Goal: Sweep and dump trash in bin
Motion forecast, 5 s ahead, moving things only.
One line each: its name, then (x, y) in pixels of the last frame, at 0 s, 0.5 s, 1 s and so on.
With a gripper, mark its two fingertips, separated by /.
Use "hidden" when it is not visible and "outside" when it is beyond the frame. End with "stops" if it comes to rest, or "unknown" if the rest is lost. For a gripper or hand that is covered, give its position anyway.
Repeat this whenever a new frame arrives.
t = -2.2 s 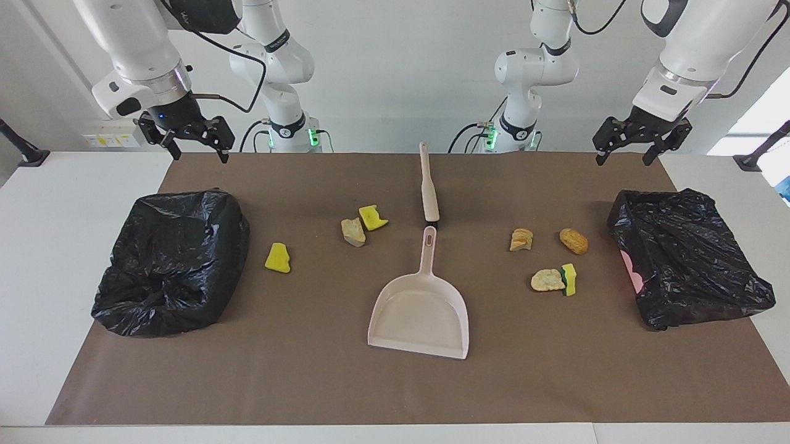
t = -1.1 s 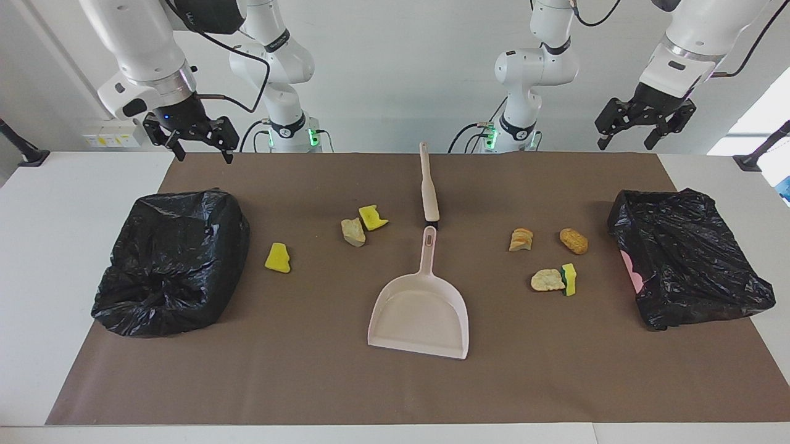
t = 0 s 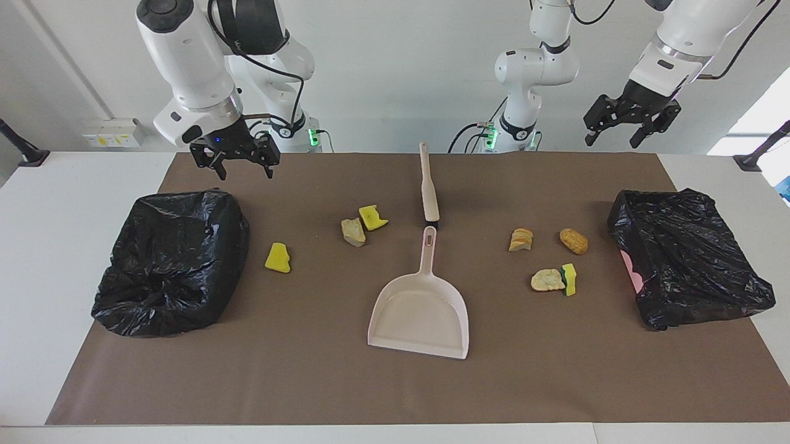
pink dustpan: (420, 307) (420, 307) (420, 307) (420, 307) (420, 307) (420, 307) (412, 306) (410, 304) (418, 288) (424, 266) (422, 257)
hand brush: (428, 189) (428, 189) (428, 189) (428, 189) hidden hidden (492, 186) (505, 187) (551, 205) (598, 228) (591, 231)
robot's left gripper: (572, 144)/(613, 146) (493, 156)/(529, 156) (443, 157)/(476, 158) (418, 165)/(447, 167) (412, 168)/(438, 169) (430, 170)/(437, 171) (464, 161)/(472, 161) (520, 160)/(528, 160) (578, 185)/(587, 184) (576, 207)/(583, 204) (549, 214)/(557, 212)
robot's right gripper: (239, 186)/(282, 185) (292, 211)/(331, 214) (355, 232)/(392, 239) (403, 253)/(438, 262) (414, 253)/(445, 259) (416, 255)/(435, 259) (419, 253)/(431, 256) (411, 249)/(424, 250) (390, 240)/(402, 236) (380, 226)/(389, 219) (372, 230)/(377, 221)

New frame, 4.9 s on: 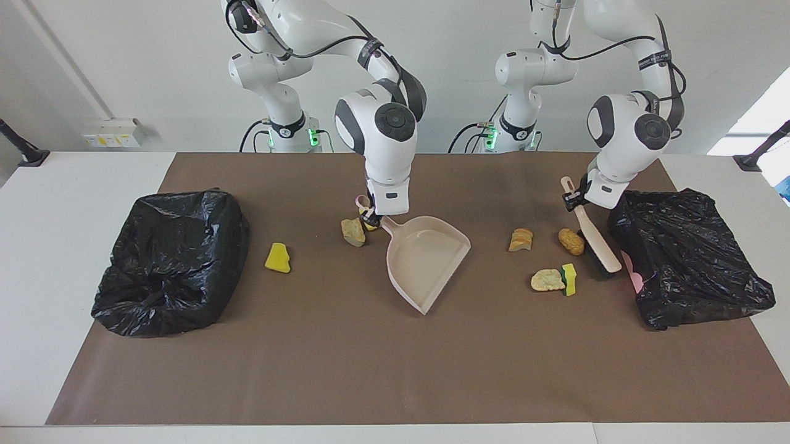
pink dustpan: (422, 257) (421, 256) (418, 254) (418, 254) (418, 254) (418, 253) (417, 251) (411, 249) stops
hand brush: (592, 231) (565, 232) (512, 234) (493, 229) (475, 212) (492, 196) (490, 197) (480, 213) (486, 234) (487, 241) (461, 229)
small striped croissant: (521, 239) (507, 236) (477, 230) (465, 225) (453, 219) (453, 219) (453, 215) stops
brown oval bread roll: (570, 241) (544, 240) (493, 237) (481, 233) (476, 229) (476, 231) (475, 232) (466, 237) (456, 241) (451, 240) (432, 238)
pale bread slice: (548, 280) (530, 281) (491, 284) (474, 285) (455, 284) (456, 281) (458, 277) (456, 272) (454, 275) (452, 273) (438, 265)
yellow and green sponge piece: (569, 279) (550, 279) (509, 278) (487, 273) (458, 264) (459, 260) (459, 258) (457, 255) (448, 258) (443, 258) (419, 258)
robot's left gripper: (560, 211)/(568, 209) (525, 215)/(533, 214) (483, 206)/(492, 207) (455, 200)/(464, 201) (463, 185)/(471, 184) (470, 171)/(476, 166) (456, 187)/(462, 183) (453, 197)/(461, 196) (474, 211)/(482, 210) (472, 221)/(481, 221) (433, 204)/(442, 204)
robot's right gripper: (374, 226)/(380, 218) (371, 238)/(375, 229) (373, 242)/(376, 232) (373, 242)/(376, 232) (373, 242)/(376, 232) (373, 242)/(376, 232) (369, 245)/(369, 236) stops

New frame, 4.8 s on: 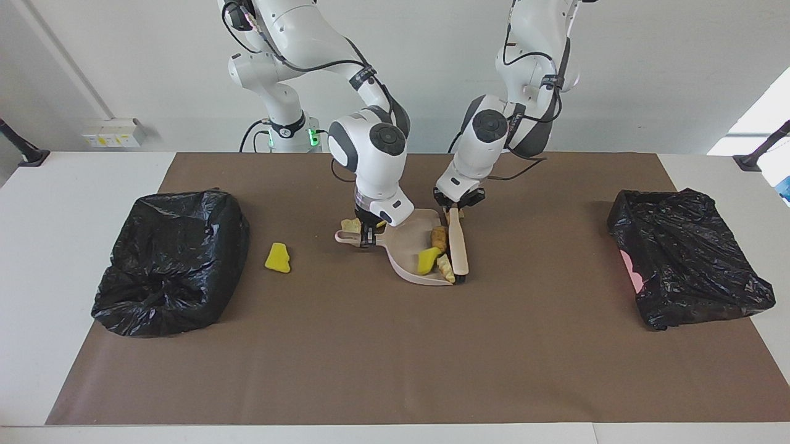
pink dustpan: (409, 245) (408, 244) (407, 240) (406, 237) (405, 238) (404, 239) (400, 243) (374, 245) (331, 246) (271, 247) (221, 242)
hand brush: (456, 236) (468, 219) (475, 197) (467, 189) (452, 199) (442, 210) (459, 212) (442, 196) (423, 192) (416, 191) (415, 192)
small striped croissant: (452, 212) (452, 212) (452, 212) (452, 212) (442, 219) (424, 230) (415, 237) (395, 239) (357, 240) (301, 241) (252, 237)
brown oval bread roll: (439, 239) (422, 236) (413, 232) (412, 229) (409, 230) (403, 232) (397, 236) (375, 236) (334, 236) (276, 236) (227, 232)
pale bread slice: (444, 268) (429, 262) (423, 257) (423, 253) (422, 254) (419, 255) (415, 259) (390, 263) (346, 266) (284, 268) (232, 264)
yellow and green sponge piece: (427, 260) (409, 256) (401, 251) (401, 249) (400, 250) (397, 251) (392, 256) (365, 257) (321, 258) (260, 260) (208, 255)
robot's left gripper: (447, 211)/(455, 211) (437, 199)/(445, 198) (458, 174)/(465, 169) (440, 172)/(447, 168) (427, 186)/(434, 184) (419, 191)/(426, 190) (442, 186)/(450, 185) (434, 164)/(443, 164) (415, 167)/(423, 167) (408, 167)/(416, 167) (405, 169)/(413, 169)
robot's right gripper: (364, 247)/(364, 237) (364, 247)/(364, 237) (364, 247)/(362, 237) (365, 248)/(363, 238) (365, 248)/(362, 238) (362, 249)/(360, 239) (353, 252)/(351, 243) (331, 249)/(331, 239) (278, 247)/(280, 236) (213, 246)/(216, 234) (159, 240)/(163, 228)

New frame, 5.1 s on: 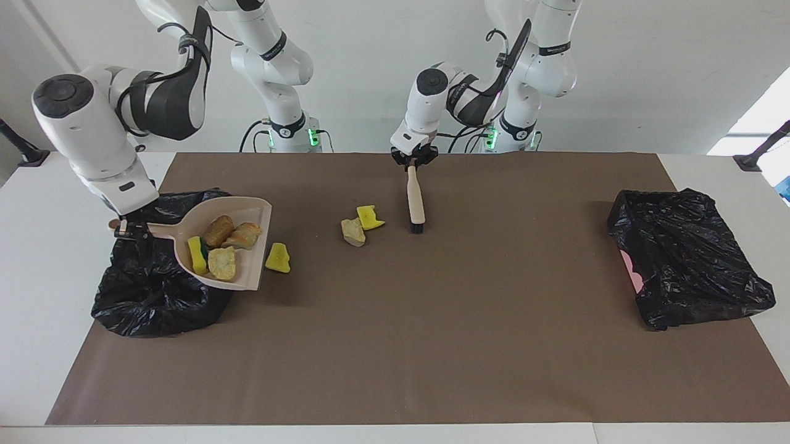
pink dustpan: (211, 241) (179, 227) (141, 229) (119, 227) (110, 225) (115, 217) (107, 214) (113, 212) (168, 215) (224, 243) (280, 269)
small striped croissant: (243, 236) (213, 222) (179, 225) (158, 226) (152, 227) (168, 237) (188, 251) stops
brown oval bread roll: (217, 231) (187, 218) (153, 220) (134, 219) (130, 217) (187, 215) (194, 218) (194, 218) hidden hidden (194, 218)
pale bread slice: (222, 263) (194, 248) (164, 250) (152, 249) (149, 248) (193, 239) (199, 237) (199, 237) hidden hidden (199, 237)
yellow and green sponge piece: (197, 254) (168, 242) (133, 241) (120, 241) (120, 239) (153, 227) (170, 236) (172, 238) hidden (172, 238) (172, 238)
robot's left gripper: (405, 170)/(413, 170) (404, 177)/(425, 176) (436, 197)/(465, 191) (498, 199)/(529, 193) (550, 200)/(584, 198) (582, 179)/(620, 177) (598, 148)/(640, 147) stops
robot's right gripper: (149, 239)/(154, 227) (118, 230)/(122, 218) (76, 225)/(80, 213) (51, 225)/(53, 213) (41, 217)/(43, 205) (56, 202)/(57, 191) (41, 199)/(42, 188) (47, 196)/(50, 185) (101, 198)/(106, 188) (160, 212)/(170, 203) (236, 226)/(248, 220)

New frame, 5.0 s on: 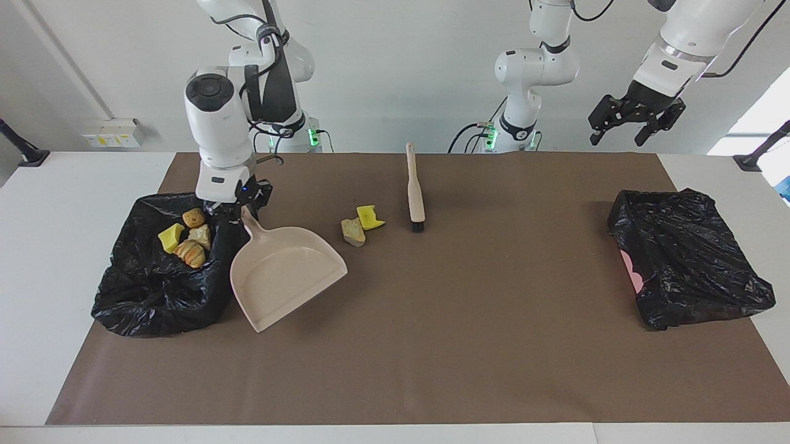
pink dustpan: (283, 270) (323, 275) (376, 274) (400, 288) (407, 293) stops
robot's left gripper: (596, 142)/(638, 142) (597, 142)/(638, 142) (597, 142)/(638, 142) (597, 142)/(638, 142) (597, 142)/(638, 142) (597, 142)/(638, 142) (597, 142)/(638, 142) (598, 143)/(640, 143) (590, 164)/(634, 166) (510, 210)/(551, 213) (439, 226)/(478, 228)
robot's right gripper: (241, 226)/(253, 220) (305, 223)/(318, 220) (366, 221)/(378, 219) (400, 238)/(412, 238) (400, 243)/(423, 243) (390, 211)/(424, 211) (400, 182)/(431, 182) (396, 171)/(426, 171) (398, 164)/(425, 165) (402, 167)/(416, 167) (405, 169)/(413, 169)

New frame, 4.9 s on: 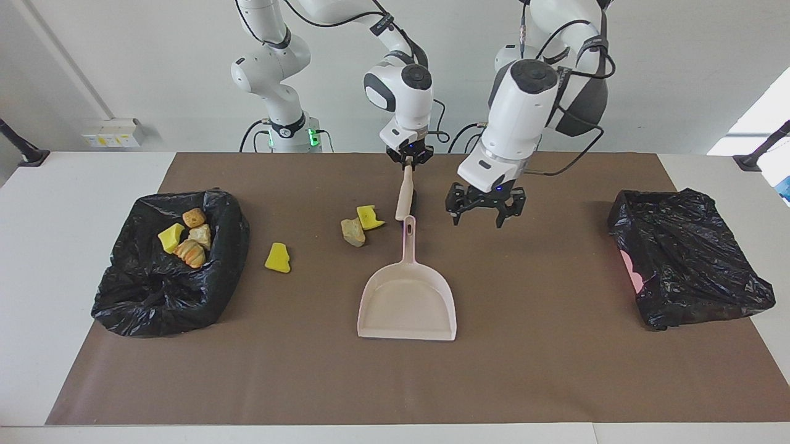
pink dustpan: (407, 294) (407, 294) (407, 294) (407, 294) (407, 294) (409, 297) (424, 298) (458, 272) (467, 240) (461, 221) (452, 214)
hand brush: (406, 189) (398, 189) (366, 192) (325, 201) (281, 215) (268, 226) (284, 232) (324, 225) (324, 215) (329, 204) (345, 196)
yellow sponge wedge: (278, 258) (278, 258) (278, 258) (278, 258) (278, 258) (280, 257) (297, 253) (339, 242) (344, 241) (347, 237) (359, 231)
beige stone-like chunk: (353, 232) (353, 232) (353, 232) (353, 232) (353, 232) (353, 232) (353, 232) (361, 229) (362, 228) (366, 226) (375, 223)
robot's left gripper: (459, 223)/(498, 225) (414, 233)/(450, 235) (404, 234)/(438, 236) (394, 236)/(427, 238) (394, 238)/(424, 240) (402, 241)/(413, 242) (433, 240)/(444, 243) (492, 222)/(502, 228) (525, 203)/(532, 213) (512, 195)/(516, 204) (501, 194)/(505, 203)
robot's right gripper: (404, 169)/(413, 169) (402, 167)/(410, 168) (373, 163)/(382, 165) (328, 171)/(337, 174) (288, 183)/(298, 185) (254, 199)/(264, 200) (275, 204)/(284, 204) (319, 196)/(327, 194) (309, 188)/(318, 189) (325, 173)/(333, 174) (343, 172)/(351, 173)

